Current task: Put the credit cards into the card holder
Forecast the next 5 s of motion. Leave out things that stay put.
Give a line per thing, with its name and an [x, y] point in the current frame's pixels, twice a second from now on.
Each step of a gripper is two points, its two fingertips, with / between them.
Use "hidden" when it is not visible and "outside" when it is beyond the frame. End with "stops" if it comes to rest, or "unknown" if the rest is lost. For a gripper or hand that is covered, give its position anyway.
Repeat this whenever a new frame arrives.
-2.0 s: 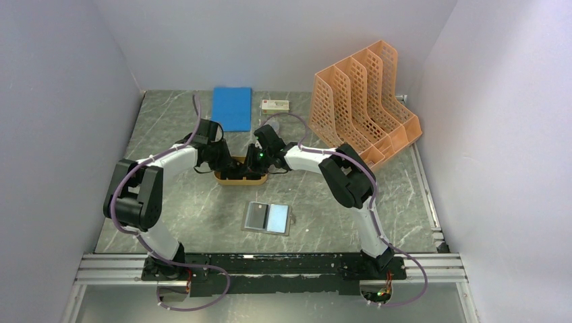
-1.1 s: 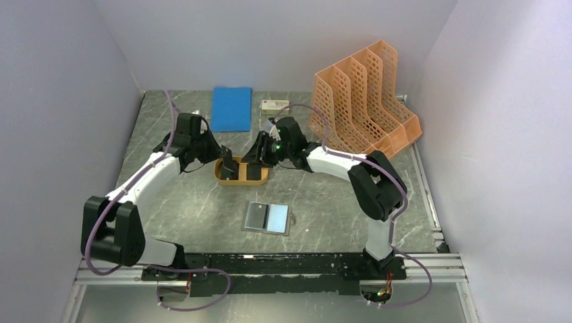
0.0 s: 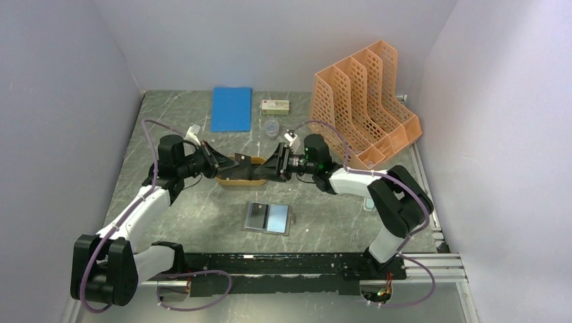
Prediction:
black credit card: [242, 166] [248, 163] [248, 161] [248, 161] [247, 161] [246, 160] [244, 159] [247, 162] [255, 160] [263, 156] [270, 157]
robot's right gripper: [255, 171]/[259, 175] [259, 163]/[261, 165] [260, 164]/[262, 166] [258, 167]/[260, 168] [255, 168]/[257, 169] [253, 170]/[254, 171] [248, 171]/[249, 172] [249, 173]/[250, 173] [258, 168]/[258, 168] [265, 166]/[265, 166] [275, 166]/[275, 166]

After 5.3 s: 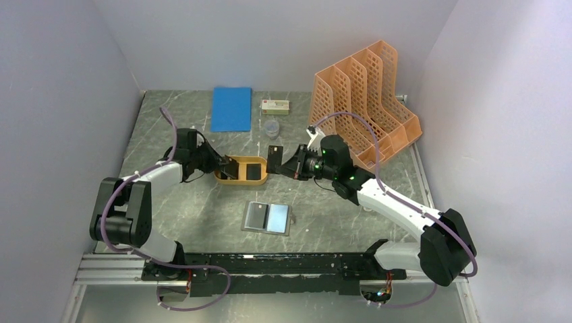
black credit card: [274, 160] [282, 170] [292, 186] [302, 203] [306, 206] [304, 209] [292, 221] [286, 228] [279, 231] [269, 227] [263, 222]
robot's left gripper: [227, 163]/[227, 163] [214, 164]/[223, 158] [256, 190]/[270, 192] [269, 216]/[282, 221] [276, 217]/[285, 222] [277, 218]/[277, 218] [267, 219]/[267, 219] [267, 220]/[267, 220] [266, 220]/[266, 220] [263, 212]/[273, 214] [248, 209]/[256, 210]
robot's right gripper: [278, 170]/[278, 170] [284, 179]/[284, 179] [295, 195]/[295, 195] [305, 213]/[305, 213] [308, 216]/[309, 216] [306, 219]/[306, 219] [297, 231]/[297, 231] [290, 235]/[290, 235] [284, 240]/[284, 240] [274, 234]/[274, 234] [266, 230]/[266, 230]

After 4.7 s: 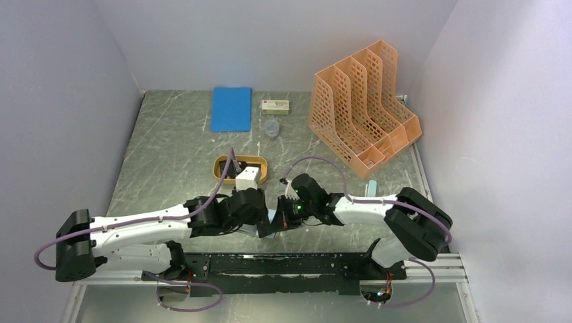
robot's left gripper: [257, 209]/[267, 211] [237, 210]/[242, 210] [234, 210]/[239, 209] [236, 204]/[243, 203] [248, 213]/[250, 213] [248, 214]/[248, 214] [248, 213]/[248, 213] [246, 213]/[246, 213] [241, 215]/[241, 215] stops

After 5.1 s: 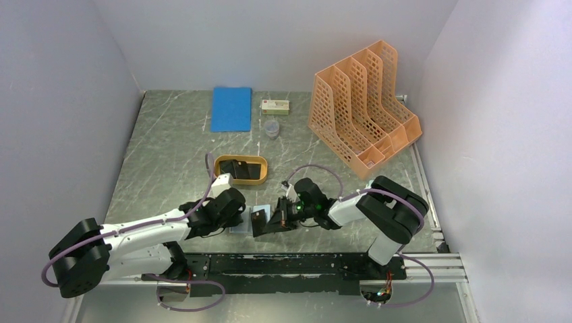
black credit card: [259, 223] [257, 222] [255, 221] [253, 219] [251, 219] [249, 218] [248, 218] [246, 218] hidden hidden [248, 217]
robot's left gripper: [239, 216]/[239, 216] [239, 216]/[239, 216] [239, 216]/[239, 216] [238, 216]/[238, 216] [233, 218]/[235, 218] [219, 215]/[222, 215] [215, 223]/[217, 222] [225, 219]/[225, 219] [229, 218]/[229, 218] stops
robot's right gripper: [264, 230]/[264, 230] [262, 230]/[262, 230] [259, 229]/[260, 229] [257, 225]/[257, 225] [253, 226]/[253, 226] [252, 226]/[252, 226] [250, 226]/[250, 226] [249, 227]/[249, 227] [246, 226]/[251, 228] [241, 226]/[250, 229] [250, 212]/[268, 211]

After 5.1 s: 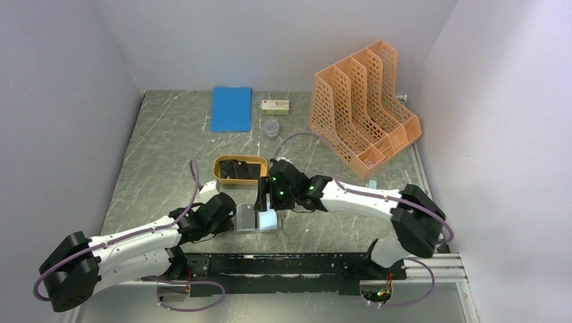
black credit card: [248, 217] [248, 217] [251, 216] [263, 215] hidden hidden hidden hidden hidden hidden hidden
grey folding card holder: [257, 218] [258, 218] [261, 216] [270, 215] [272, 216] [273, 217] [274, 217] [274, 216] [273, 217] stops
robot's left gripper: [231, 222]/[231, 222] [230, 223]/[230, 223] [231, 223]/[231, 223] [256, 218]/[257, 218] [255, 219]/[255, 219] [238, 216]/[239, 216] [232, 209]/[236, 208] [244, 207]/[252, 206] [249, 208]/[259, 208] [254, 212]/[264, 212] [260, 211]/[261, 211]
robot's right gripper: [255, 207]/[273, 206] [274, 211]/[291, 208] [287, 209]/[288, 209] [282, 199]/[282, 199] [260, 207]/[260, 207] [248, 213]/[258, 211] [259, 193]/[272, 190] [279, 212]/[281, 212] [270, 216]/[272, 215] stops

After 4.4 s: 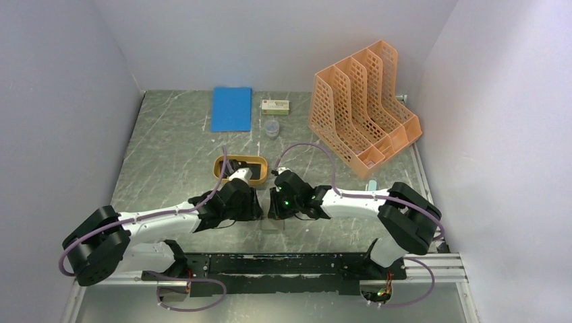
grey folding card holder: [272, 216] [270, 215] [269, 215] [270, 214] [270, 213] [270, 212] [272, 184] [275, 135] [279, 138] [280, 141] [274, 138]
robot's left gripper: [253, 212]/[263, 212] [260, 211]/[262, 211] [258, 211]/[259, 211] [259, 211]/[259, 211] [259, 211]/[260, 211] [259, 211]/[259, 211] [247, 211]/[259, 209] [215, 140]/[236, 135] [235, 121]/[256, 120] [254, 134]/[272, 137] [260, 138]/[276, 139]
robot's right gripper: [269, 215]/[272, 215] [268, 215]/[271, 214] [272, 214]/[282, 212] [275, 223]/[285, 226] [271, 221]/[278, 225] [269, 222]/[272, 224] [268, 217]/[270, 217] [282, 153]/[285, 151] [291, 144]/[294, 142] [293, 145]/[296, 144] [284, 145]/[286, 143]

